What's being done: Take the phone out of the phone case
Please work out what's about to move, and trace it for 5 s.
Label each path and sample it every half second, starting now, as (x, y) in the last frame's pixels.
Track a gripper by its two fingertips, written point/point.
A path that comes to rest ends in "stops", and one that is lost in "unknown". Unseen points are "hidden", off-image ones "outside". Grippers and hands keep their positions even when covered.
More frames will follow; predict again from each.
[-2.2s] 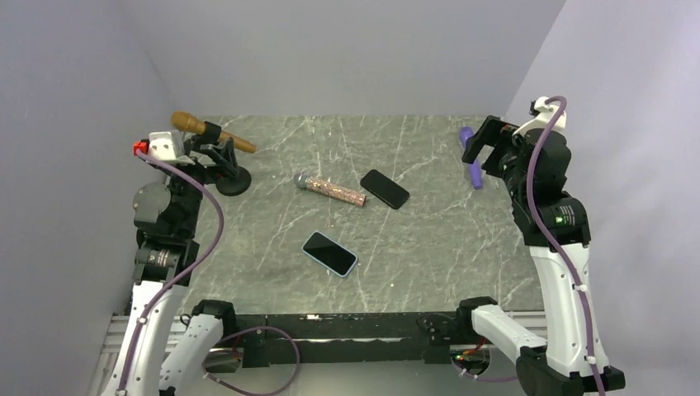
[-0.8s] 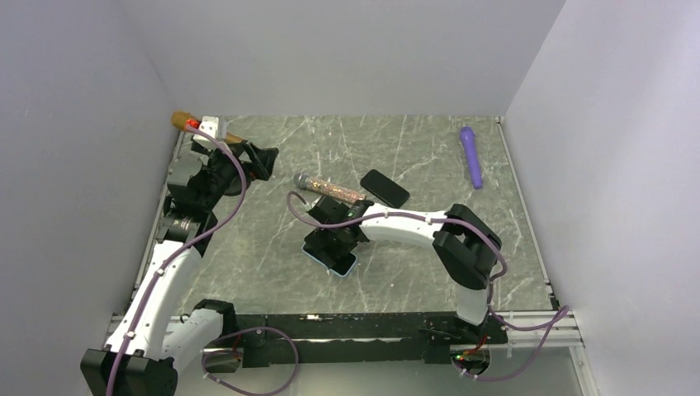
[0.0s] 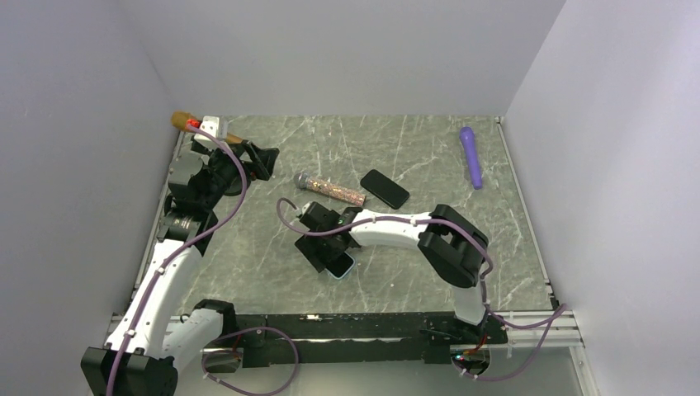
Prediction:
black smartphone with light blue case: (328, 256) (329, 258) (347, 247) (365, 210) (359, 208) (353, 207) (353, 208) (353, 211) (357, 211) (359, 214) (356, 217)
light blue phone case: (328, 256) (329, 258) (347, 247) (365, 210) (359, 208) (353, 207) (353, 208) (353, 211) (357, 211) (359, 214) (356, 217)
robot's left gripper: (246, 144)/(276, 149) (248, 145)/(278, 149) (265, 150)/(291, 153) (324, 178)/(342, 181) (340, 191)/(352, 191) (347, 193)/(352, 193) (350, 193)/(353, 193) (351, 199)/(353, 200) (356, 193)/(357, 194) (359, 199)/(360, 200) (360, 200)/(362, 204)
robot's right gripper: (318, 267)/(341, 247) (317, 263)/(333, 249) (334, 249)/(356, 238) (354, 210)/(378, 208) (347, 208)/(370, 206) (341, 206)/(363, 204) (341, 205)/(363, 203) (345, 215)/(376, 210) (362, 232)/(383, 224) (356, 232)/(361, 228) (355, 234)/(356, 233)

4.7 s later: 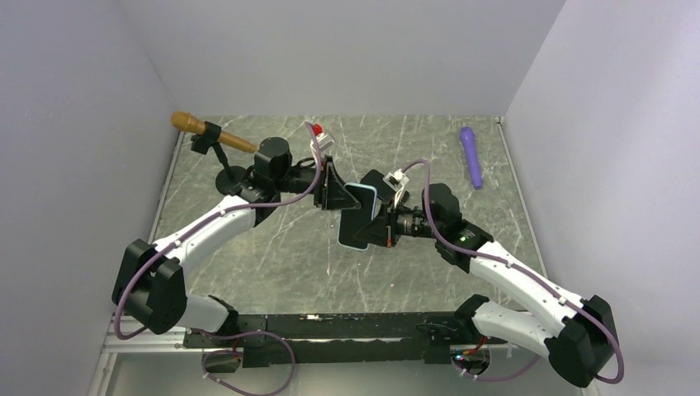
black smartphone with light blue case: (358, 217) (354, 218) (344, 210) (311, 199) (294, 196) (292, 197) (292, 198) (286, 196) (288, 198) (294, 210) (299, 215)
light blue phone case: (358, 217) (354, 218) (344, 210) (311, 199) (294, 196) (292, 197) (292, 198) (286, 196) (288, 198) (294, 210) (299, 215)
robot's left gripper: (359, 199)/(361, 205) (361, 205)/(361, 208) (346, 198)/(347, 200) (293, 180)/(295, 180) (282, 182)/(283, 182) (279, 183)/(280, 183) (282, 185)/(281, 185) (274, 183)/(272, 181) (274, 180)/(273, 179) (284, 193)/(284, 193) (288, 197)/(288, 198)
robot's right gripper: (355, 234)/(356, 233) (355, 237)/(356, 236) (349, 235)/(365, 224) (338, 223)/(342, 216) (314, 231)/(313, 228) (309, 229)/(308, 226) (308, 231)/(307, 229) (301, 226)/(301, 222) (302, 229)/(301, 225) (325, 247)/(329, 225) (331, 229)/(331, 221)

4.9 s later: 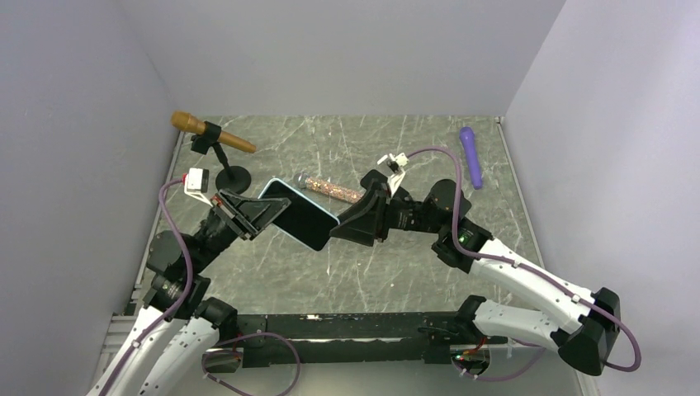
black smartphone with light blue case: (299, 214) (299, 216) (299, 219) (293, 222) (286, 218) (282, 209) (290, 197) (293, 196) (289, 204) (287, 209) (289, 210)
light blue phone case: (299, 214) (299, 216) (299, 219) (293, 222) (286, 218) (282, 209) (290, 197) (293, 196) (289, 204) (287, 209) (289, 210)
robot's left gripper: (289, 197)/(289, 197) (289, 199)/(289, 199) (294, 200)/(294, 201) (286, 199)/(285, 200) (286, 194)/(285, 194) (286, 183)/(284, 183) (300, 172)/(298, 171) (297, 171)/(297, 171) (291, 180)/(291, 180) stops
robot's right gripper: (330, 231)/(331, 222) (333, 229)/(332, 226) (336, 236)/(333, 233) (324, 245)/(320, 242) (320, 247)/(316, 243) (313, 237)/(310, 233) (312, 226)/(312, 221) (320, 228)/(326, 213) (325, 219)/(327, 216) (319, 226)/(320, 224) (317, 230)/(318, 229)

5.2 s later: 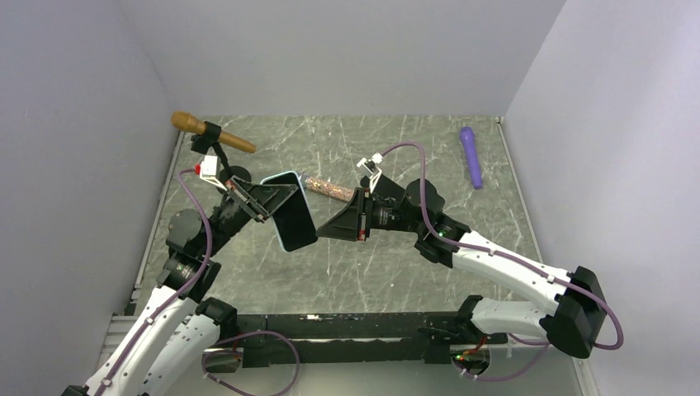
black smartphone with light blue case: (289, 211) (287, 210) (285, 213) (286, 214) (287, 214) (286, 213) (291, 211) (302, 197) (312, 201) stops
light blue phone case: (289, 211) (287, 210) (285, 213) (286, 214) (287, 214) (286, 213) (291, 211) (302, 197) (312, 201) stops
robot's left gripper: (296, 185)/(296, 184) (297, 186)/(298, 185) (293, 187)/(294, 187) (298, 190)/(299, 190) (294, 189)/(294, 189) (295, 187)/(295, 187) (298, 188)/(298, 188) (308, 201)/(306, 204) (309, 210)/(304, 226) (309, 217)/(303, 236) (307, 216)/(305, 232)
robot's right gripper: (316, 231)/(317, 230) (309, 232)/(310, 231) (302, 233)/(303, 233) (299, 234)/(302, 234) (302, 235)/(304, 235) (306, 238)/(307, 235) (292, 231)/(292, 231) (305, 215)/(305, 215) (317, 221)/(317, 221) stops

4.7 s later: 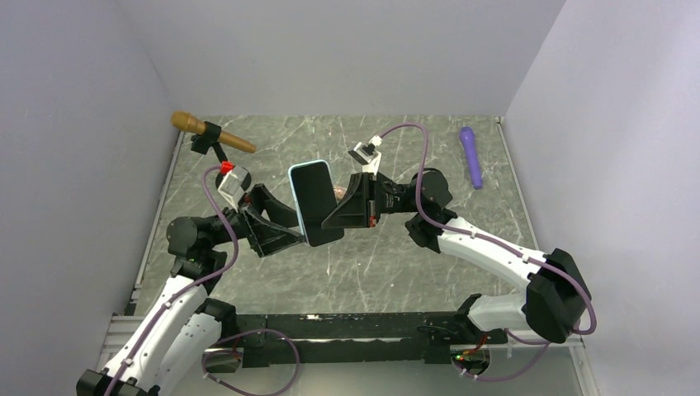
black smartphone with light blue case: (316, 203) (312, 201) (326, 199) (344, 200) (352, 209) (352, 212) (360, 213) (365, 229) (353, 279) (345, 296) (342, 298)
light blue phone case: (316, 203) (312, 201) (300, 199) (289, 205) (290, 228) (292, 232) stops
robot's left gripper: (308, 218)/(305, 234) (305, 214)/(305, 227) (302, 215)/(302, 216) (283, 222)/(285, 222) (283, 242)/(284, 242) (285, 242)/(286, 242) (272, 242)/(288, 238) (255, 206)/(283, 206) (209, 152)/(245, 150) (201, 159)/(239, 157) (199, 159)/(237, 157)
robot's right gripper: (321, 224)/(320, 224) (316, 222)/(316, 222) (311, 220)/(311, 220) (347, 218)/(348, 218) (356, 226)/(357, 225) (356, 230)/(356, 230) (357, 230)/(358, 230) (380, 236)/(381, 235) (365, 287)/(365, 286) (363, 298)/(363, 297) (357, 299)/(357, 298)

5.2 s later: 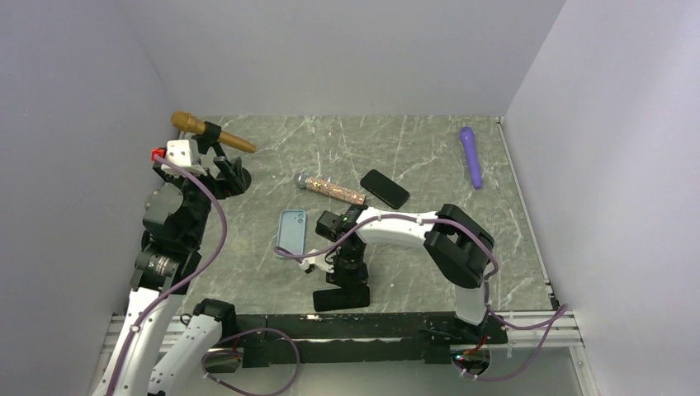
all-black smartphone: (385, 188) (385, 188) (385, 188) (385, 188) (385, 188) (385, 188) (389, 194) (381, 196) (346, 197) (323, 200) (319, 201)
robot's left gripper: (200, 159)/(238, 157) (202, 159)/(239, 157) (202, 159)/(239, 157) (202, 161)/(241, 159) (205, 162)/(244, 160) (209, 163)/(247, 161) (226, 160)/(262, 163) (281, 172)/(305, 178) (297, 180)/(317, 185) (305, 183)/(318, 185) (315, 185)/(317, 185)
robot's right gripper: (356, 299)/(356, 296) (357, 296)/(357, 285) (362, 236)/(378, 213) (385, 198)/(408, 187) (378, 198)/(396, 183) (378, 192)/(391, 183) (378, 195)/(396, 189) (381, 197)/(402, 196) (336, 199)/(356, 192) (310, 203)/(331, 194) (307, 205)/(329, 194)

